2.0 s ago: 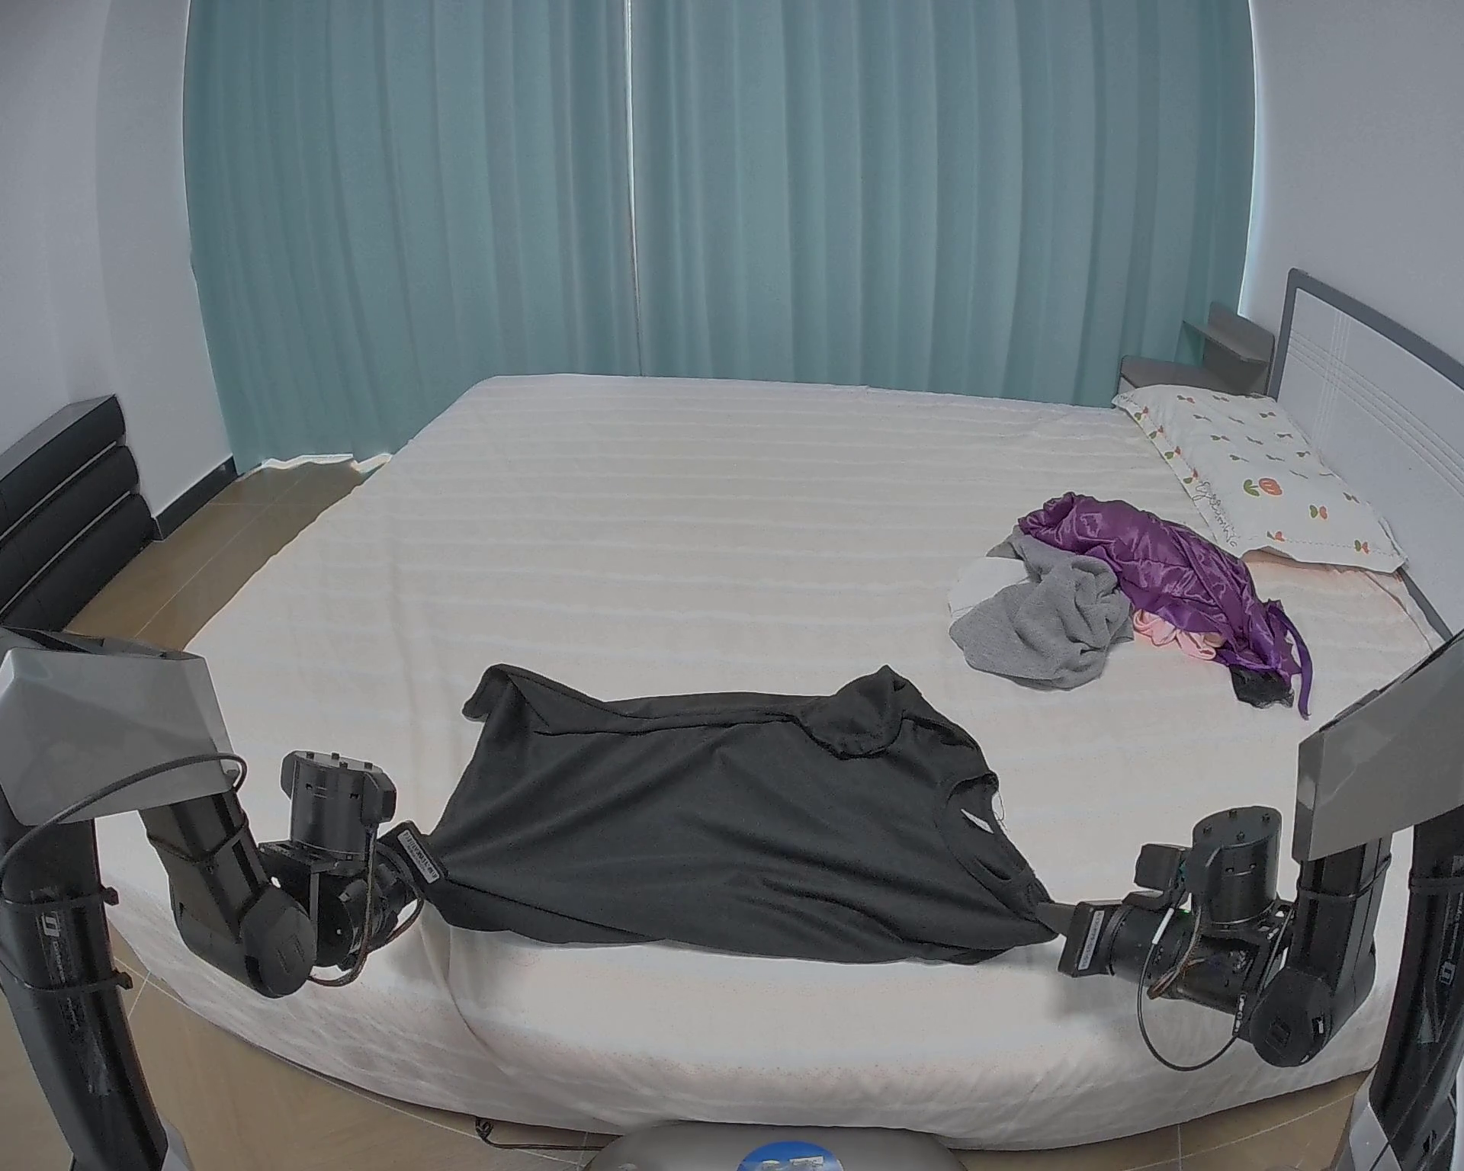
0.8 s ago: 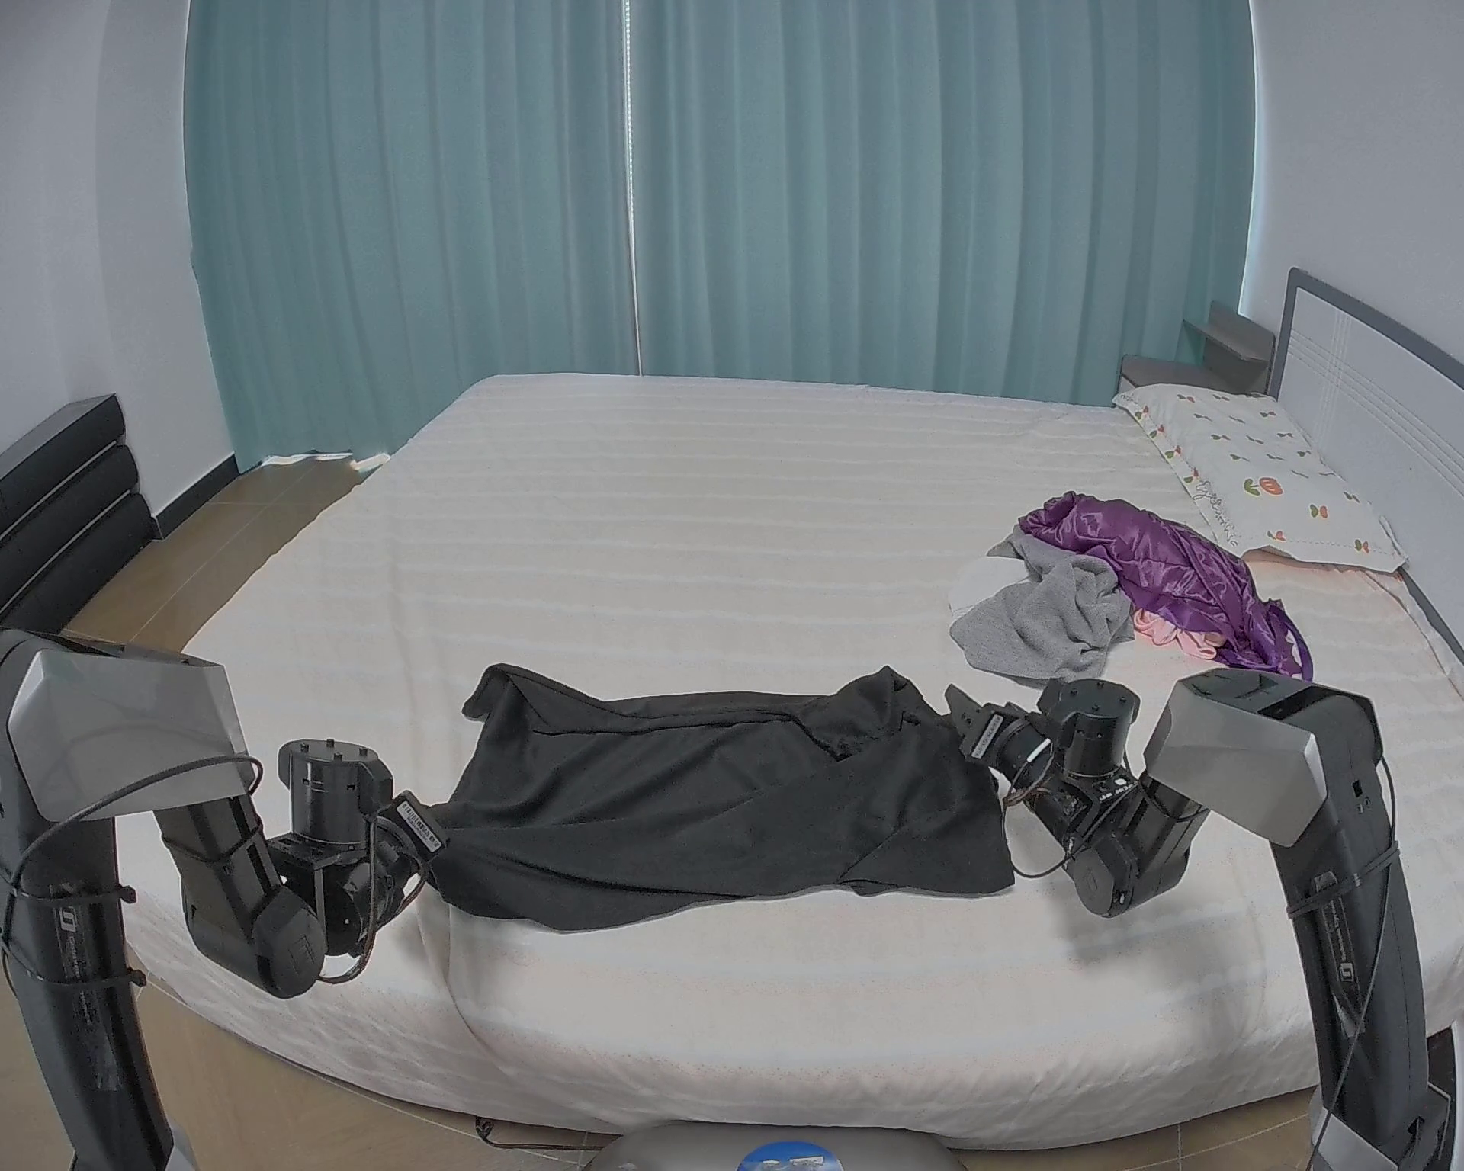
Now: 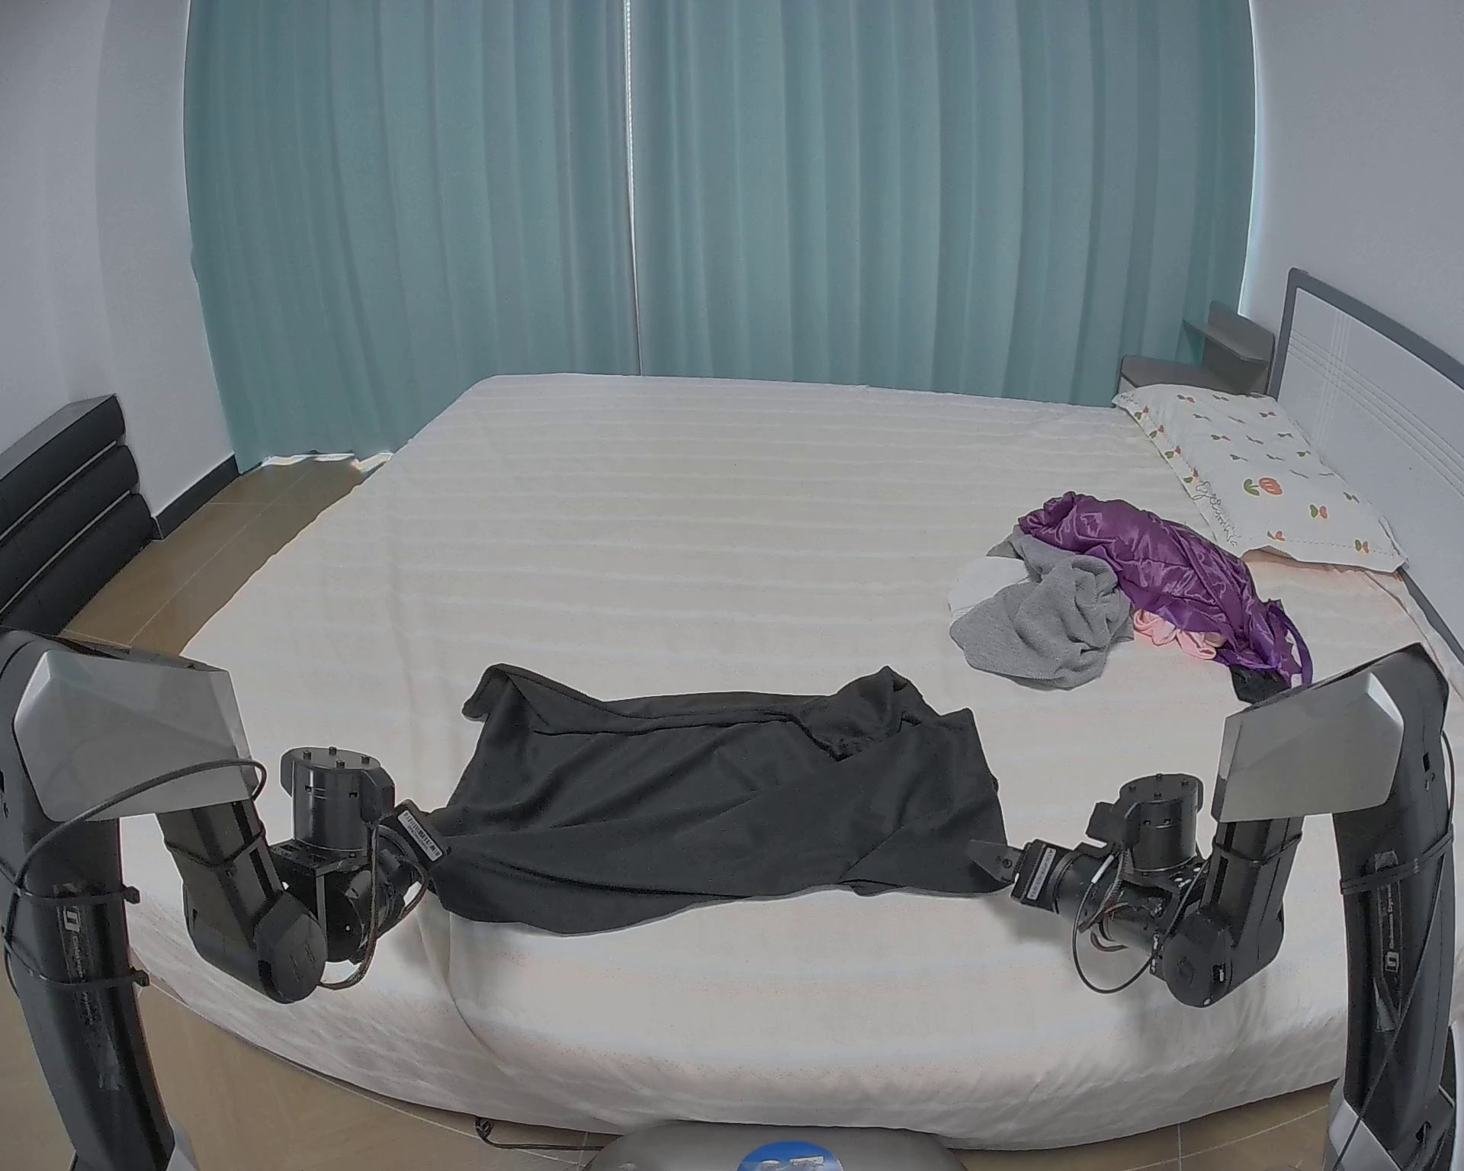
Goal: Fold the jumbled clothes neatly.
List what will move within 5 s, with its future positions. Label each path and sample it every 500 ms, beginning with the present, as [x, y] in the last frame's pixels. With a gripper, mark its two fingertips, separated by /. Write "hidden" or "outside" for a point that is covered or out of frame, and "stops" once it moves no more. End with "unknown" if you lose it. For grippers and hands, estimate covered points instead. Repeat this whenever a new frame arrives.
black T-shirt: [718, 798] [718, 798] [725, 808] [730, 820] [731, 846] [734, 867] [740, 878] stops
robot's left gripper: [407, 836]/[411, 832] [407, 836]/[412, 832] [404, 839]/[408, 836] [375, 838]/[380, 835] [362, 875]/[368, 874] [365, 894]/[371, 893] [369, 902]/[376, 900] [370, 903]/[376, 901] [372, 911]/[378, 909] [378, 919]/[389, 917] [346, 898]/[439, 868]
robot's right gripper: [976, 846]/[1049, 868] [983, 865]/[989, 867] [1006, 863]/[1010, 865] [1059, 873]/[1063, 875] [1078, 947]/[1082, 948] [1058, 983]/[1063, 984] [1011, 976]/[1079, 985] [1002, 939]/[1073, 958] [1045, 966]/[1049, 967] [1044, 973]/[1084, 984] [1023, 939]/[1081, 981]

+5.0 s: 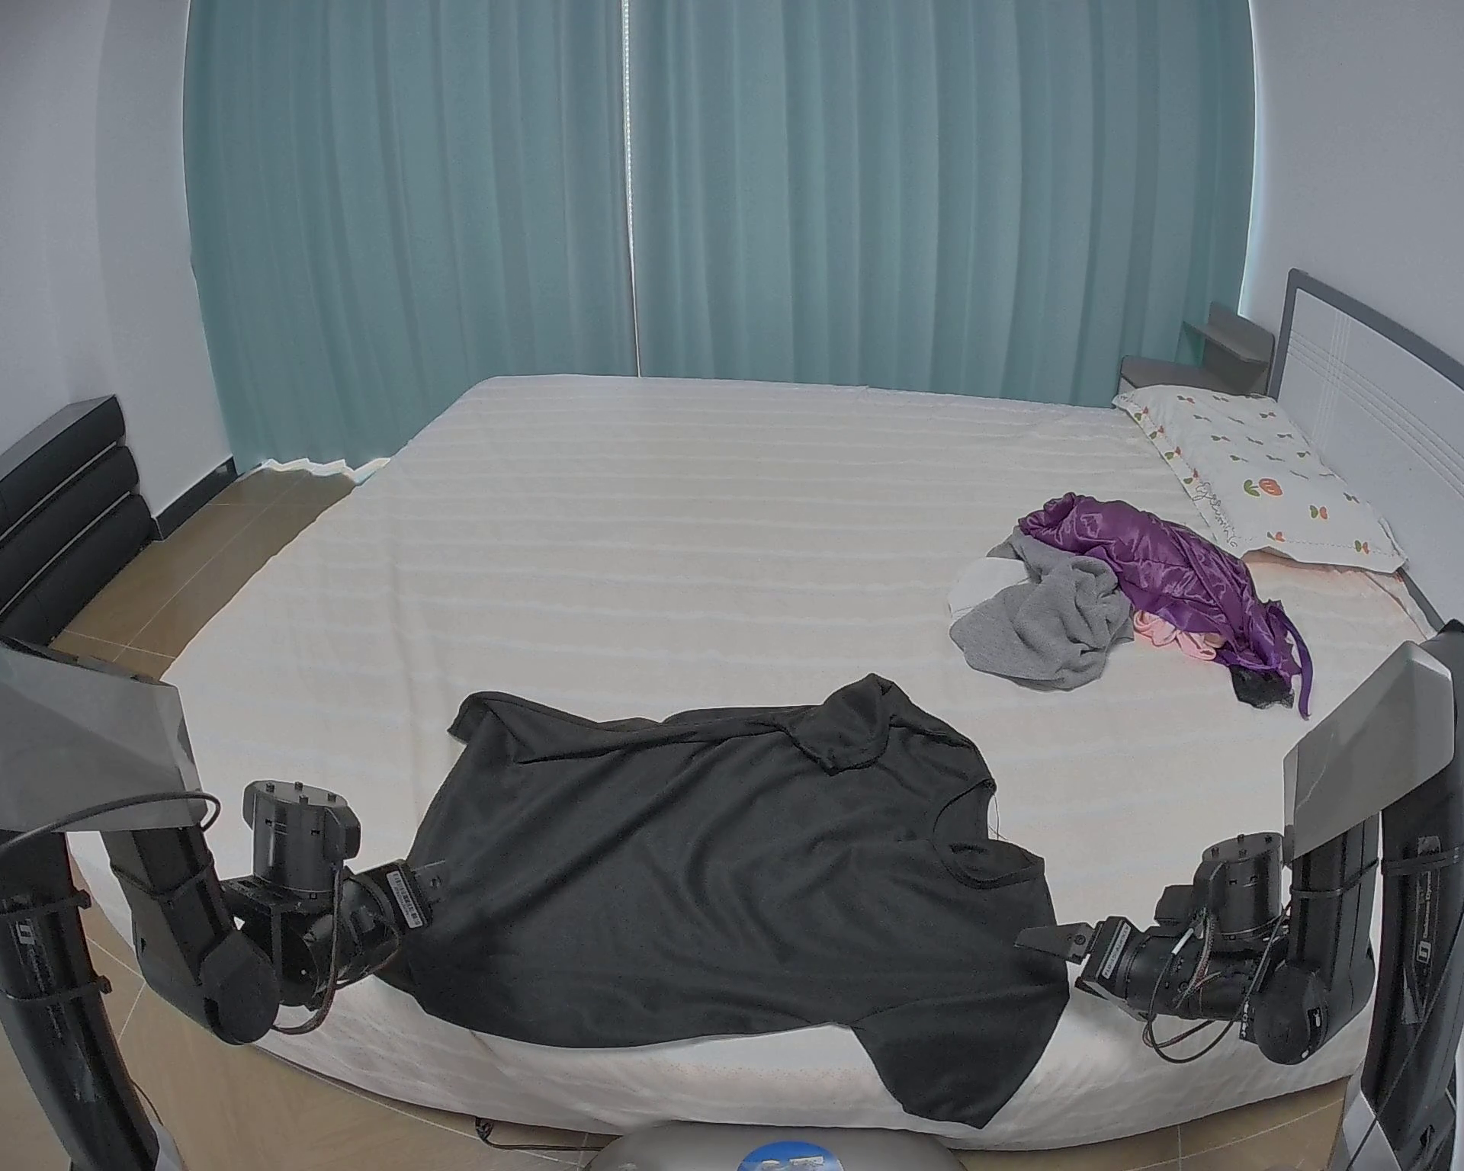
black T-shirt: [737, 887] [742, 888] [766, 894] [785, 901] [785, 901] [785, 901] [785, 901] [785, 901] [785, 901] [780, 896] [772, 887]
robot's left gripper: [346, 898]/[439, 868] [350, 870]/[434, 822] [352, 868]/[435, 820] [357, 868]/[437, 814] [376, 858]/[452, 801] [449, 753]/[517, 695] [492, 719]/[553, 666] [500, 743]/[560, 692] [491, 743]/[552, 693] [487, 756]/[550, 708] [496, 685]/[500, 682]
robot's right gripper: [1023, 939]/[1081, 981] [1029, 909]/[1079, 962] [1029, 906]/[1078, 960] [1034, 888]/[1079, 945] [1039, 879]/[1083, 939] [1038, 880]/[1082, 939] [1032, 887]/[1078, 945] stops

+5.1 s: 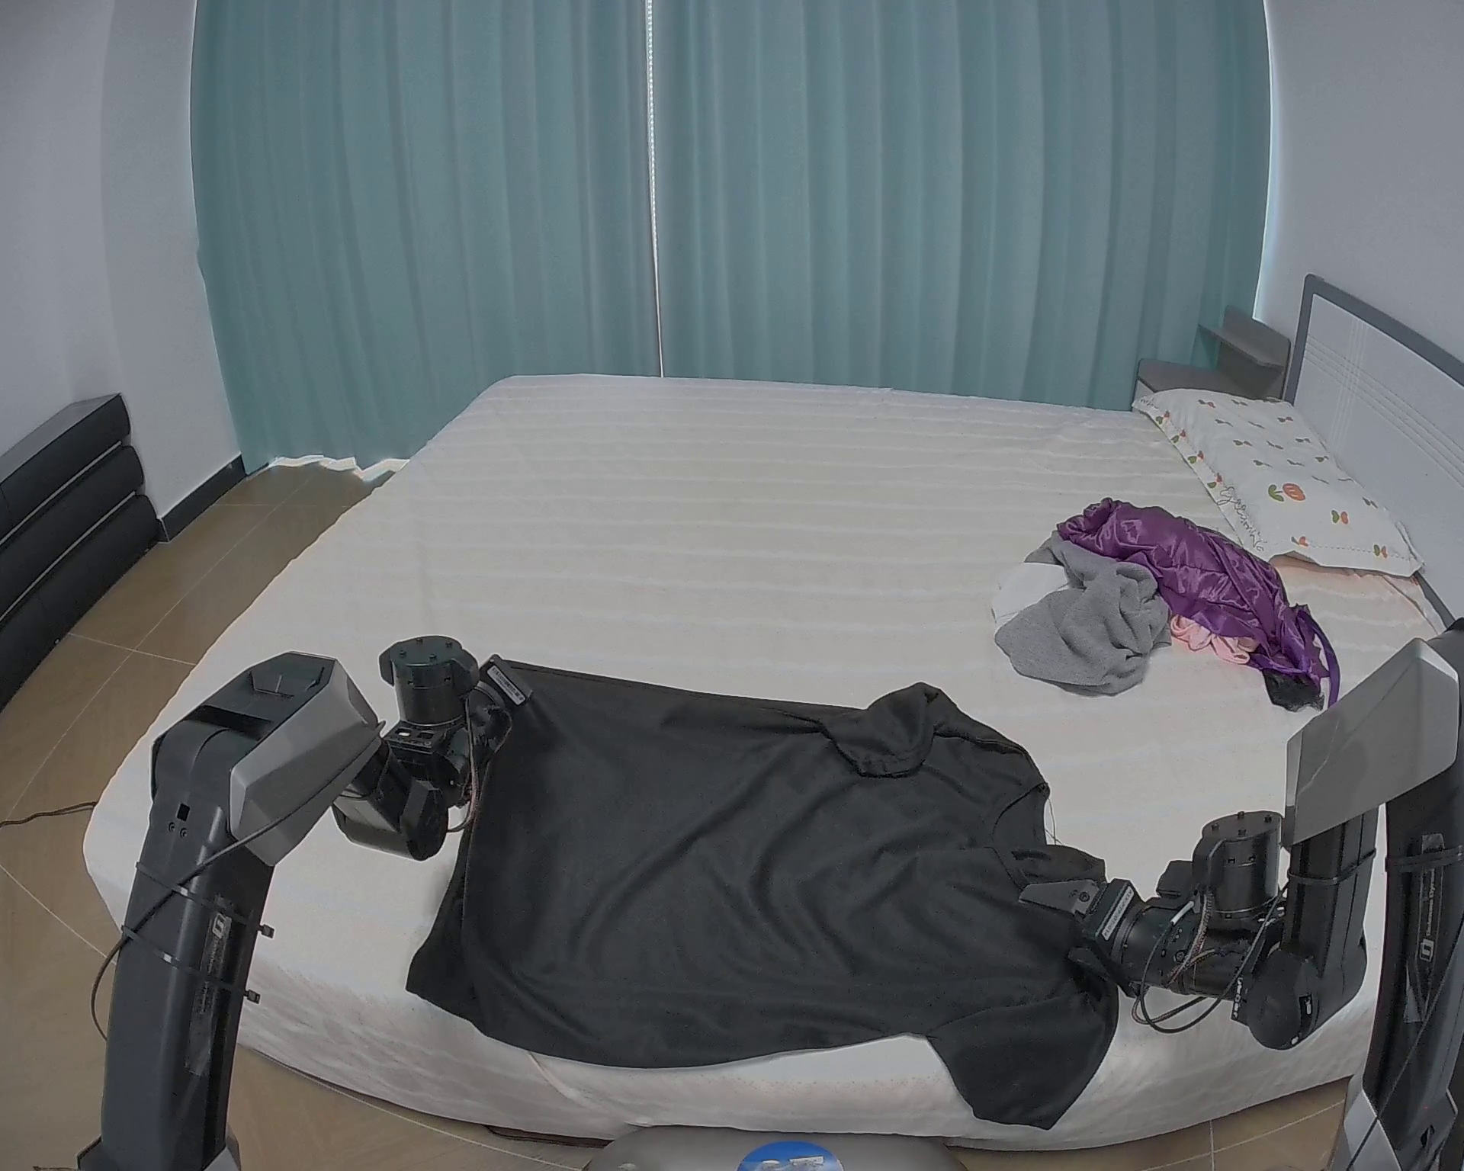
robot's left gripper: [492, 671]/[496, 668] [493, 649]/[497, 646] [460, 678]/[522, 632] [434, 729]/[493, 673] [395, 810]/[451, 739] [373, 838]/[422, 764] [369, 862]/[417, 789] [369, 865]/[418, 793] stops
robot's right gripper: [1027, 896]/[1074, 953] [1027, 895]/[1073, 952] [1027, 896]/[1074, 953] [1029, 872]/[1077, 929] [973, 777]/[1038, 825] [854, 732]/[929, 776] [821, 727]/[896, 769] [836, 653]/[905, 694] [901, 573]/[975, 595] [931, 659]/[1002, 684] [937, 696]/[990, 711]

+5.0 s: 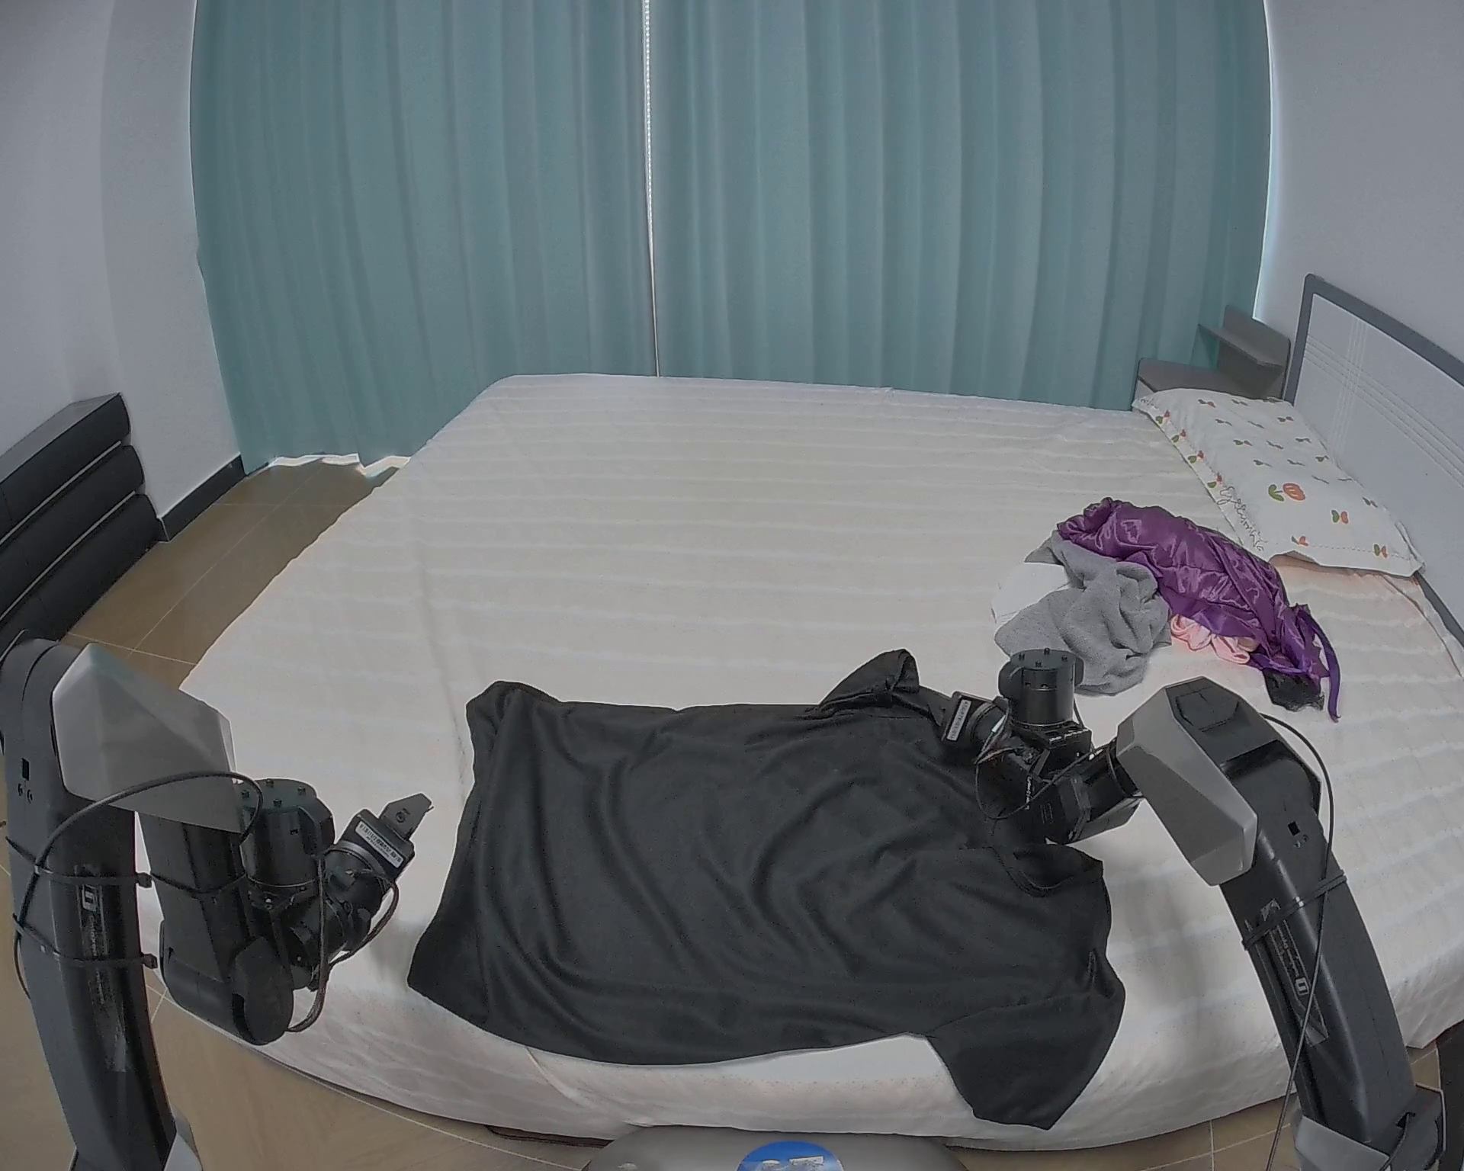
black T-shirt: [773, 883] [773, 883] [782, 874] [785, 874] [785, 874] [785, 874] [784, 874] [783, 874] [778, 862] [772, 846] [769, 844]
robot's left gripper: [372, 871]/[421, 800] [374, 873]/[424, 802] [376, 872]/[426, 802] [383, 819]/[437, 753] [429, 755]/[486, 696] [474, 720]/[531, 667] [476, 734]/[535, 685] [499, 720]/[511, 710] [476, 691]/[480, 688] [446, 673]/[450, 670] [432, 668]/[436, 665]
robot's right gripper: [937, 696]/[990, 711] [970, 691]/[974, 692] [1011, 662]/[1015, 663] [1021, 668]/[1025, 670] [1018, 662]/[1022, 664] [1021, 666]/[1024, 668] [1019, 678]/[1023, 679] [1017, 686]/[1020, 688] [1017, 671]/[1021, 673] [1022, 623]/[1026, 625] [1010, 628]/[1013, 630]

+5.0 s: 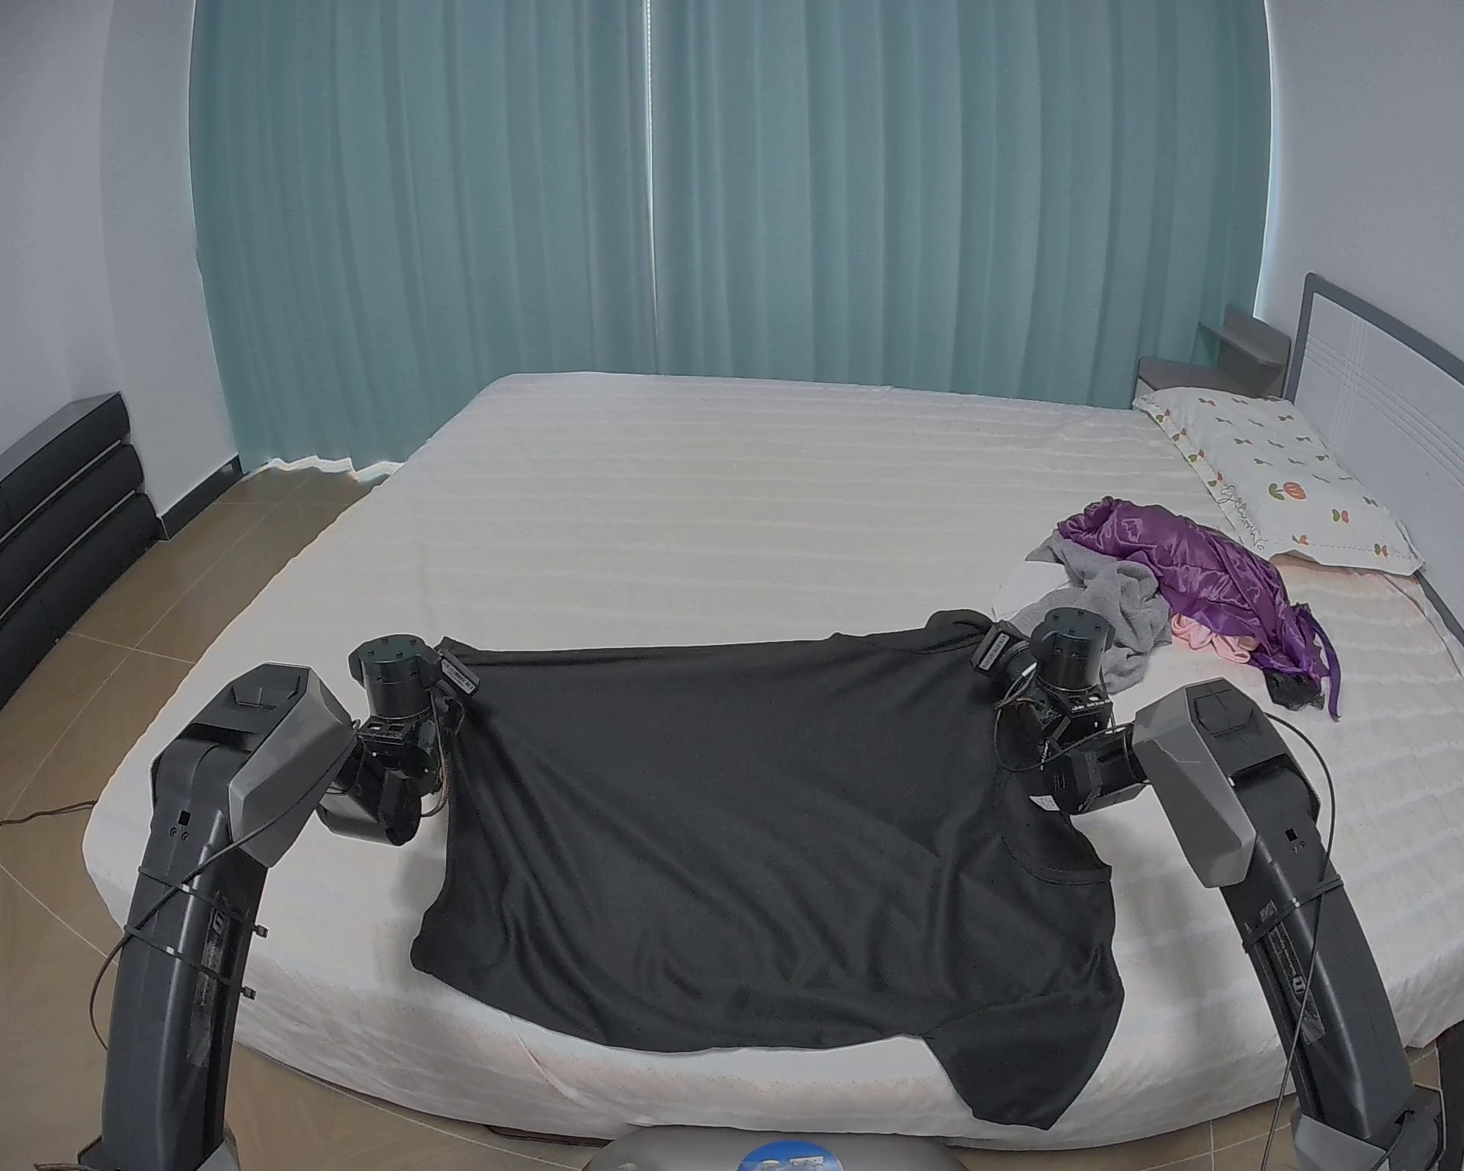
black T-shirt: [769, 844] [774, 857] [775, 862] [775, 862] [775, 857] [775, 837] [768, 820] [749, 824] [741, 826] stops
robot's left gripper: [432, 668]/[436, 665] [420, 700]/[466, 655] [413, 715]/[469, 659] [394, 768]/[451, 703] [395, 890]/[450, 817] [397, 903]/[452, 829] [402, 901]/[454, 825] [403, 906]/[459, 833] [374, 901]/[442, 848] [379, 909]/[419, 877] [364, 928]/[368, 926]
robot's right gripper: [1010, 628]/[1013, 630] [981, 639]/[1026, 660] [1002, 667]/[1067, 700] [1045, 740]/[1107, 785] [1059, 858]/[1109, 914] [1058, 884]/[1109, 939] [1056, 887]/[1107, 941] stops

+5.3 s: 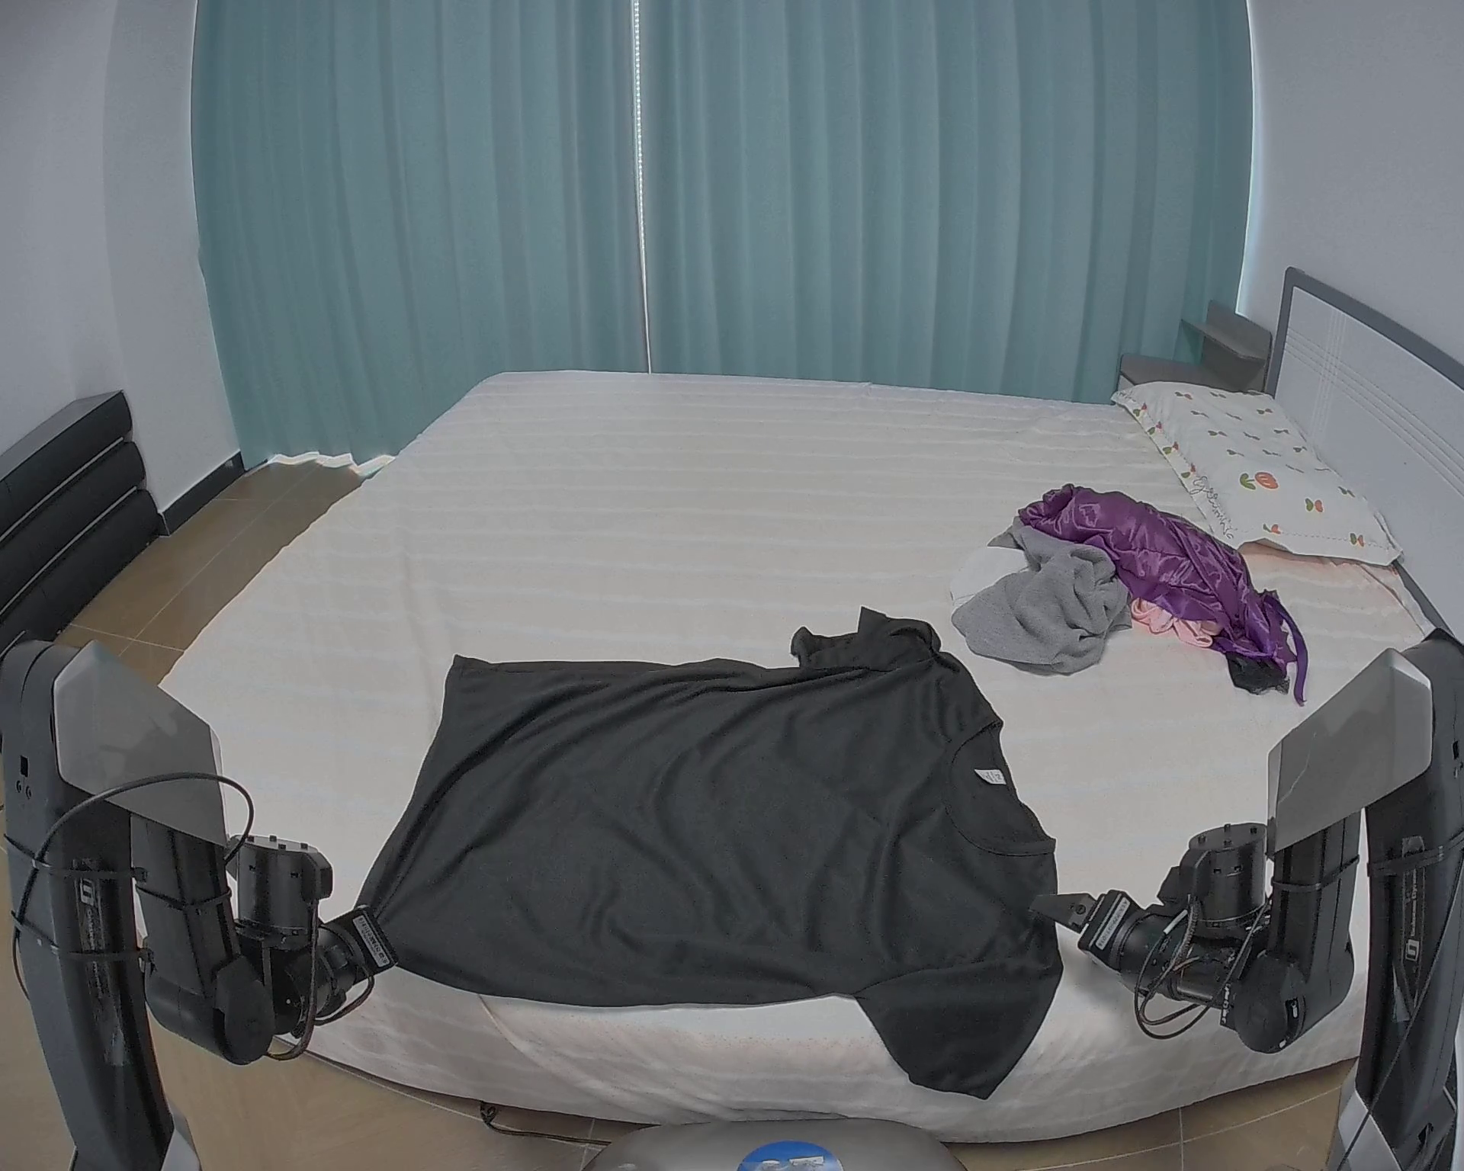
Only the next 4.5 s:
black T-shirt: [732, 828] [732, 827] [732, 826] [732, 826] [733, 837] [734, 849] [735, 849] [736, 849] [752, 850] [761, 865]
robot's left gripper: [357, 938]/[362, 936] [356, 936]/[361, 934] [355, 935]/[359, 933] [336, 920]/[341, 918] [332, 926]/[336, 925] [342, 942]/[353, 938] [308, 927]/[383, 887] [301, 888]/[367, 836] [300, 883]/[364, 830] [303, 879]/[362, 819]
robot's right gripper: [1039, 904]/[1096, 952] [1011, 901]/[1074, 940] [1052, 941]/[1056, 943] [1075, 934]/[1078, 937] [1074, 965]/[1078, 967] [1061, 987]/[1079, 993] [1044, 929]/[1103, 972] [1074, 883]/[1125, 935] stops

